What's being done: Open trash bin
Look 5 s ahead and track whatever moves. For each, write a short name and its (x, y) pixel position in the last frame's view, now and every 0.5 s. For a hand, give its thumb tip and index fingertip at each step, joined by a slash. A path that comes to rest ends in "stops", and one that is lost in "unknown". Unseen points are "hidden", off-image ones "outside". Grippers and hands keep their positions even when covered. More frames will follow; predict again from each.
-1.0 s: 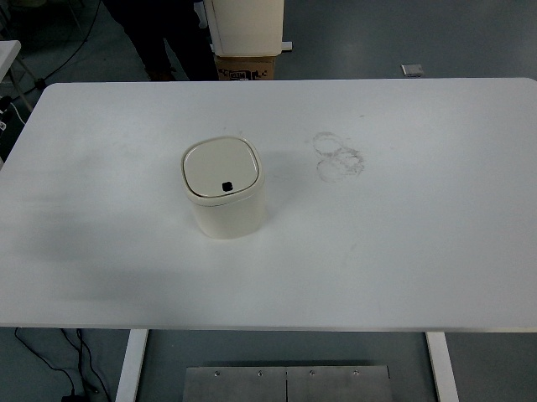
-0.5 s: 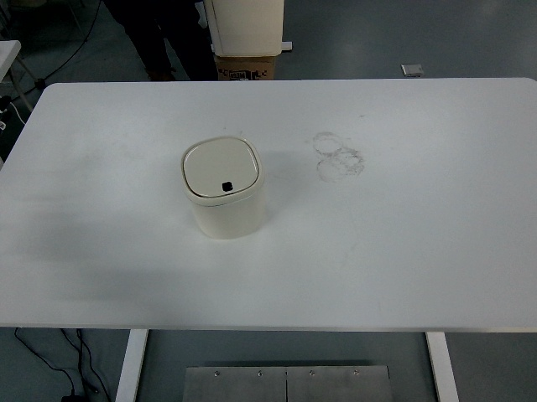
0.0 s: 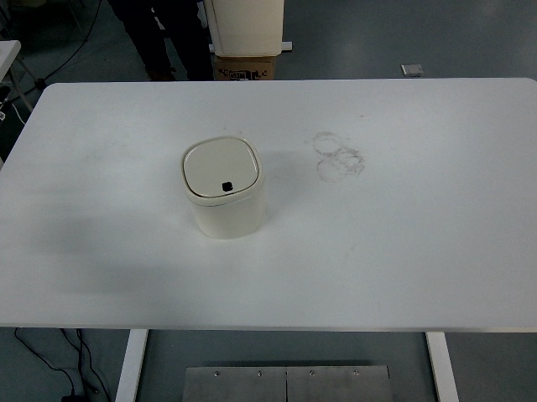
black and white robot hand: outside (19, 90)/(9, 83) (36, 71)/(16, 45) (94, 34)/(78, 2) (164, 92)/(171, 32) (194, 157)/(227, 94) (193, 205)/(244, 151) (170, 215)/(228, 164) (177, 222)/(236, 173) (182, 227)/(241, 178) (181, 229)/(239, 179)

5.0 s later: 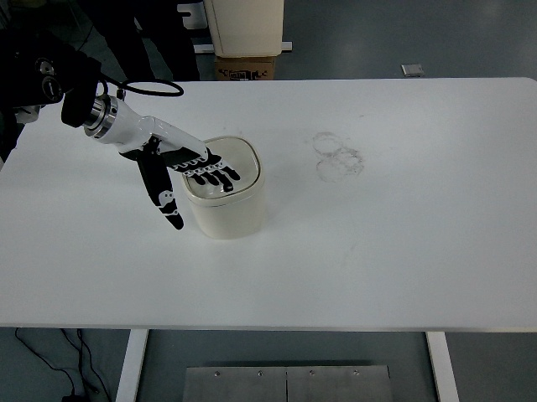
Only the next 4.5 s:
cream trash bin with hinged lid: (224, 188) (224, 188) (224, 188) (225, 188) (223, 179) (221, 171) stops
black and white robot hand: (181, 229)/(239, 179) (198, 169)/(251, 109) (203, 200)/(258, 146) (208, 220)/(263, 169) (207, 197)/(261, 142) (185, 129)/(225, 66) (130, 73)/(142, 11) (52, 63)/(33, 20) (17, 72)/(2, 57) outside

